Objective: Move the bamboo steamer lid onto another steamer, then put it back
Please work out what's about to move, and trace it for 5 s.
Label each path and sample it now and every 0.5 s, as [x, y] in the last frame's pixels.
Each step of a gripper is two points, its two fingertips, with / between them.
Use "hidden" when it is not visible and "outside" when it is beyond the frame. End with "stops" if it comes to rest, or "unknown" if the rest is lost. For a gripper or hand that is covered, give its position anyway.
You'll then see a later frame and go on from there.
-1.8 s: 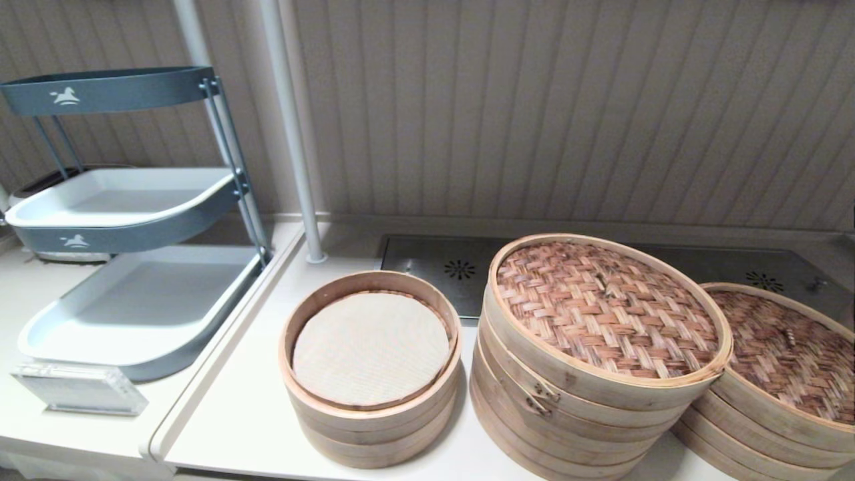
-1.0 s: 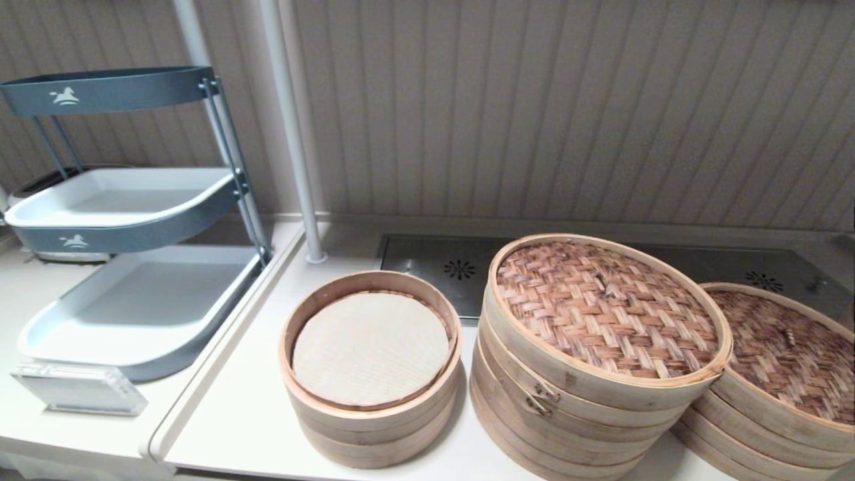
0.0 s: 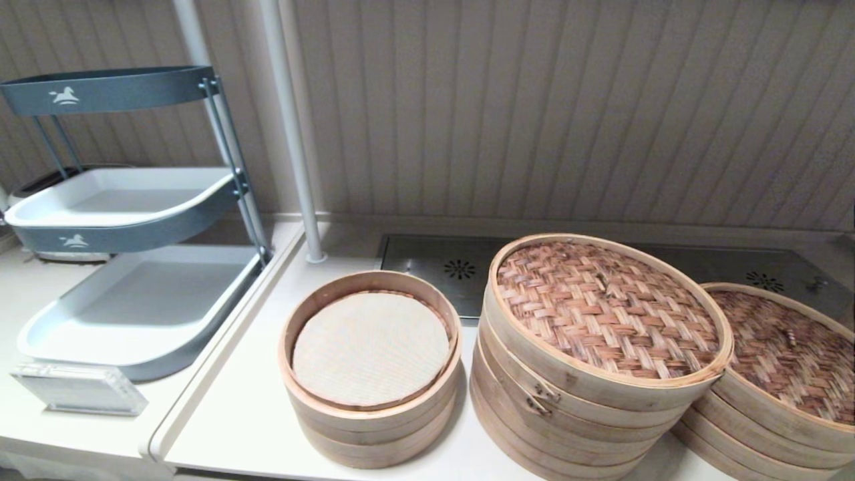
robot's right gripper: outside outside outside [829, 326]/outside [792, 337]/outside [772, 347]/outside [783, 350]/[829, 358] [796, 359]/[799, 360] [801, 354]/[804, 355] [807, 347]/[810, 347] [816, 327]/[819, 327]

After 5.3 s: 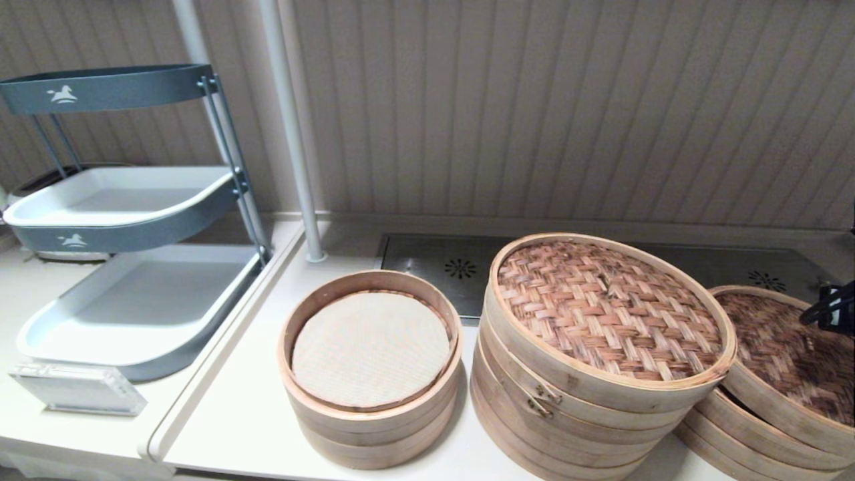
robot's right gripper: [819, 323]/[822, 323] [790, 329]/[840, 339] [778, 337]/[853, 352] [780, 344]/outside [805, 352]/[821, 356] [808, 355]/[811, 355] [817, 338]/[820, 339] [816, 330]/[819, 330] [827, 334]/[834, 336] [817, 341]/outside [805, 325]/outside

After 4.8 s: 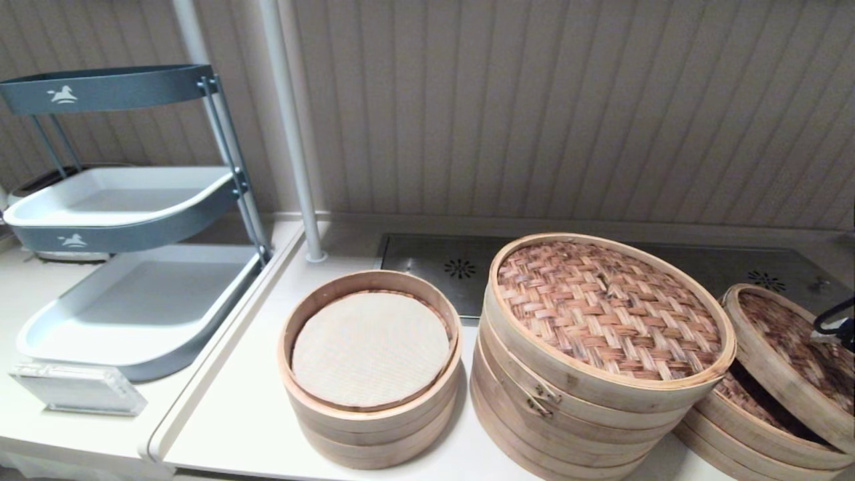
woven bamboo steamer lid: [810, 370] [810, 370] [810, 370] [810, 370] [810, 370] [811, 366] [816, 349] [822, 325] [823, 302] [797, 279] [771, 257]
robot's right gripper: [811, 339]/outside [792, 325]/outside [790, 324]/outside [804, 337]/[844, 363] [820, 350]/[823, 352] [824, 341]/[827, 344] [834, 326]/[838, 328] [843, 303]/[847, 305] [843, 262]/[847, 263] [813, 235]/[817, 237] [784, 210]/[788, 212]

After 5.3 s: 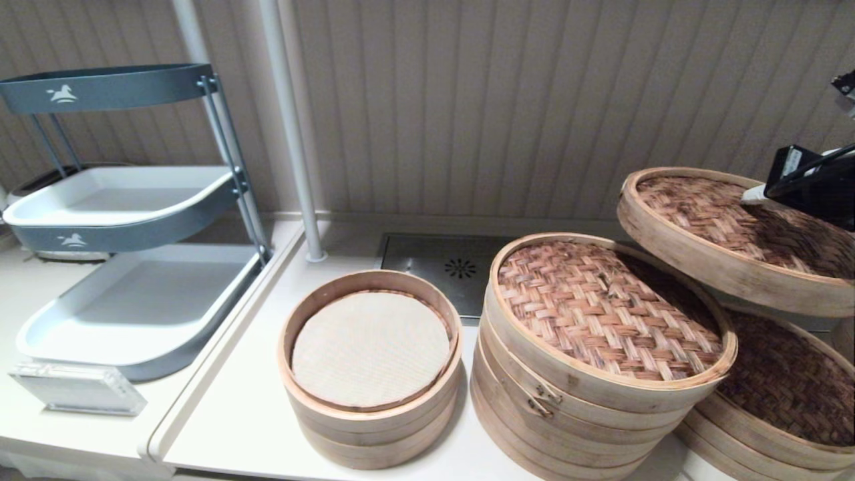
woven bamboo steamer lid: [753, 242] [685, 243] [647, 261] [632, 276] [631, 282] [631, 287] [631, 293] stops
robot's right gripper: [740, 198]/[744, 199] [670, 200]/[674, 201] [630, 218]/[633, 219] [613, 232]/[617, 232] [615, 235]/[618, 236] [614, 251]/[617, 251] [612, 257]/[615, 257] [615, 253]/[618, 254] [611, 250]/[615, 250] [603, 254]/[606, 254] [601, 254]/[604, 254]

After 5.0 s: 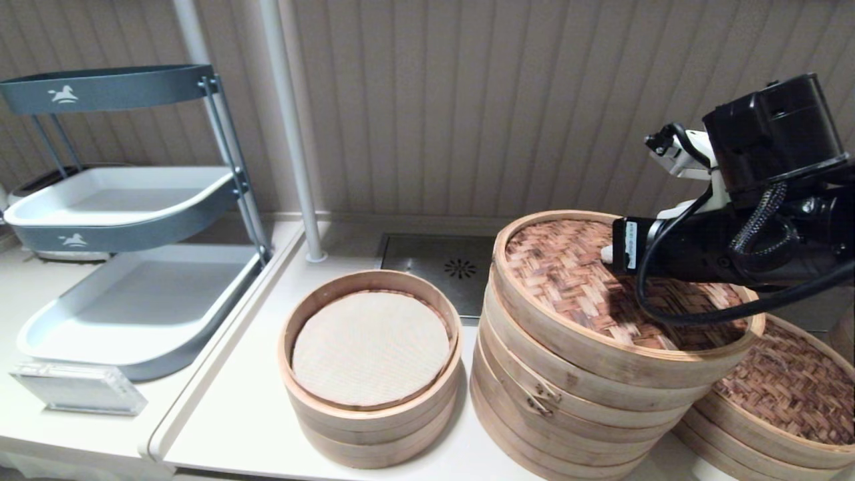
robot's right gripper: [601, 254]/[604, 254] [600, 249]/[603, 249] [602, 250]/[605, 250] [590, 248]/[622, 250] [598, 226]/[664, 231] [626, 225]/[699, 232] [784, 264]/[789, 265] outside outside outside outside

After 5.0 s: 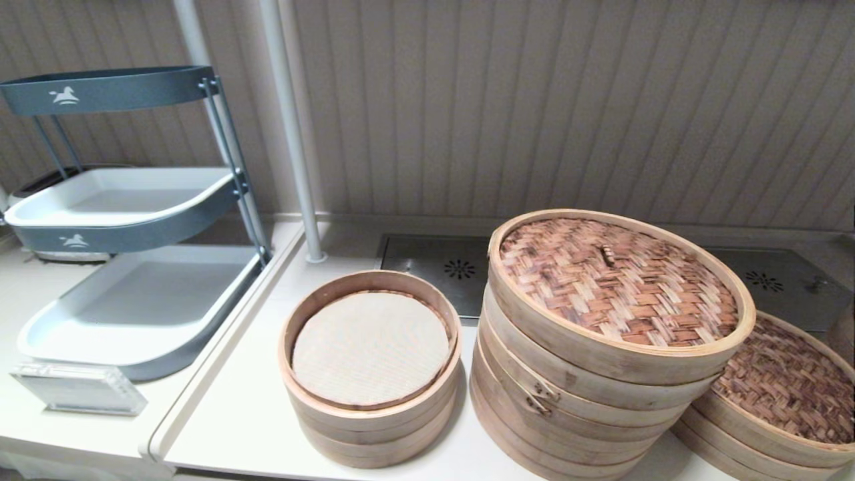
robot's right gripper: outside outside outside outside outside outside outside [750, 226]/[753, 226] [663, 232]/[674, 231] [605, 253]/[659, 247] [580, 249]/[650, 242]

